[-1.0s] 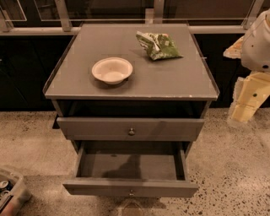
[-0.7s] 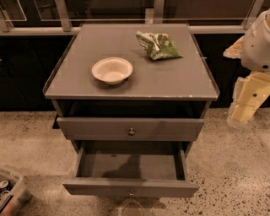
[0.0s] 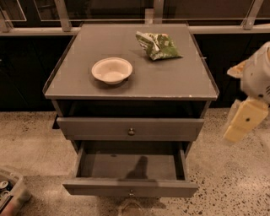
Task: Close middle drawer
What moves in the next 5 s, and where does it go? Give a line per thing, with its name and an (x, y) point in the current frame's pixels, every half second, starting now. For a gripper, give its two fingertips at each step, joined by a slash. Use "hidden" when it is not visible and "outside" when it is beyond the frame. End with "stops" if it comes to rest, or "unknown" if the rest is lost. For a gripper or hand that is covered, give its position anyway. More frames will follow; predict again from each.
robot gripper: (228, 72)/(226, 142) (221, 104)/(214, 166) (215, 136)/(201, 190) (212, 141)/(200, 194) (213, 150)/(200, 203) (208, 173)/(196, 213) (199, 187)/(190, 214) (191, 195)/(186, 211) (187, 200)/(188, 204) (188, 196)/(188, 199) (186, 191)/(186, 195)

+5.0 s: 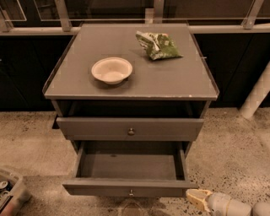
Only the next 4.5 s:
gray middle drawer: (131, 170) (131, 168) (131, 164) (131, 160) (132, 155) (132, 153) stops
robot gripper: (186, 191)/(186, 195) (184, 188)/(184, 191) (182, 180)/(182, 184) (180, 170)/(180, 173) (178, 160)/(179, 163) (179, 157)/(180, 160) (180, 157)/(181, 161) (182, 161)/(182, 165) (184, 170)/(184, 173) (185, 170)/(185, 174)

